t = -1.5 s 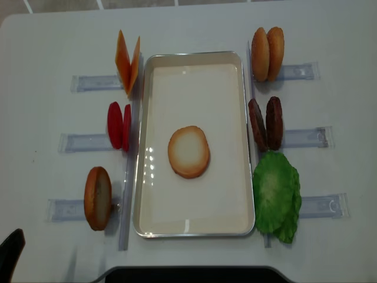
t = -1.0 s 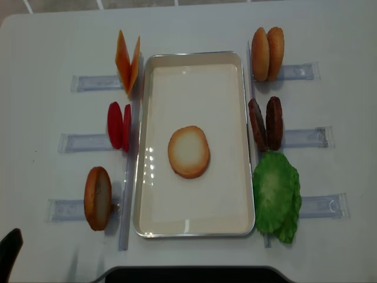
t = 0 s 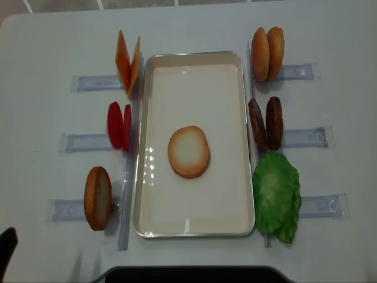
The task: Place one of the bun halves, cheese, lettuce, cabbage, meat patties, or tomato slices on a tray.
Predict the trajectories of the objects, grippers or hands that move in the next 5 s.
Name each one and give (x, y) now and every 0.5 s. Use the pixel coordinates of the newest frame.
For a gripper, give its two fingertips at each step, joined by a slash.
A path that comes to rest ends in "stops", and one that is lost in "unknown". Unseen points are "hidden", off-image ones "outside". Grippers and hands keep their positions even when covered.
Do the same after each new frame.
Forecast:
left gripper: (14, 228)/(10, 228) (11, 228)/(8, 228) (9, 228)/(5, 227) (8, 227)/(4, 227) stops
right gripper: outside outside (363, 144)/(376, 143) (312, 157)/(342, 153) (286, 157)/(315, 153) (276, 159)/(303, 154) (271, 162)/(297, 155) (267, 164)/(293, 156) (267, 165)/(292, 157) (267, 168)/(291, 160) (269, 170)/(289, 163)

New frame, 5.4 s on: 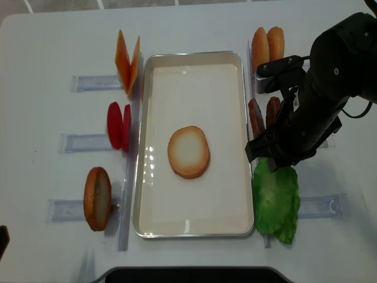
round green lettuce leaf: (273, 193) (272, 193) (272, 193) (272, 191) (272, 177) (271, 149) (244, 139) (203, 139) (182, 134) (175, 135) (172, 133)
right gripper: (272, 172)/(283, 167) (274, 170)/(277, 167) (274, 170)/(277, 167) (274, 168)/(277, 165) (273, 153)/(277, 151) (273, 124)/(276, 122) (246, 114)/(250, 111) (205, 114)/(208, 111) (184, 111)/(188, 109) (177, 114)/(181, 112) (173, 114)/(176, 112)

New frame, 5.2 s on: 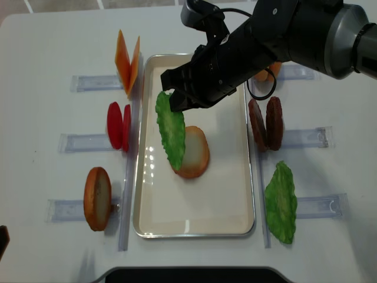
round green lettuce leaf: (171, 130) (173, 140) (178, 144) (181, 153) stops
right gripper: (171, 111)/(175, 110) (174, 121)/(178, 119) (179, 123)/(184, 120) (185, 115)/(202, 110) (208, 67)/(234, 56) (293, 19)/(321, 16) (354, 39)/(373, 41) outside outside outside outside

